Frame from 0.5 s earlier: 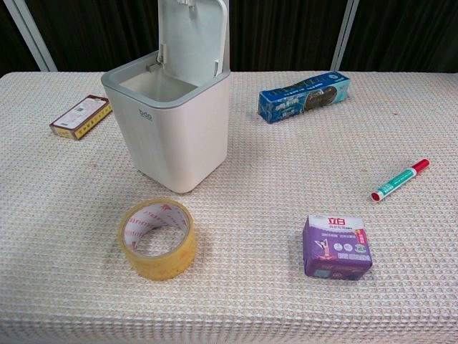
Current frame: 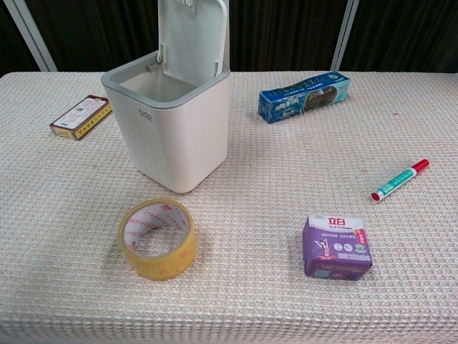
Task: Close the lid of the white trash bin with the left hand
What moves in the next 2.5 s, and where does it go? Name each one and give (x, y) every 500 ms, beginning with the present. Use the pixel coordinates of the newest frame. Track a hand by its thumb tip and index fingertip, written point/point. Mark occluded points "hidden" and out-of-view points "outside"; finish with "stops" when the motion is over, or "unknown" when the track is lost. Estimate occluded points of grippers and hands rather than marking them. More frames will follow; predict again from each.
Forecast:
white trash bin lid: (192, 36) (192, 36) (169, 55) (166, 77) stops
left robot hand: outside (213, 14)/(213, 0) (172, 64)/(170, 43) (164, 99)/(163, 76) (158, 92)/(163, 66) outside

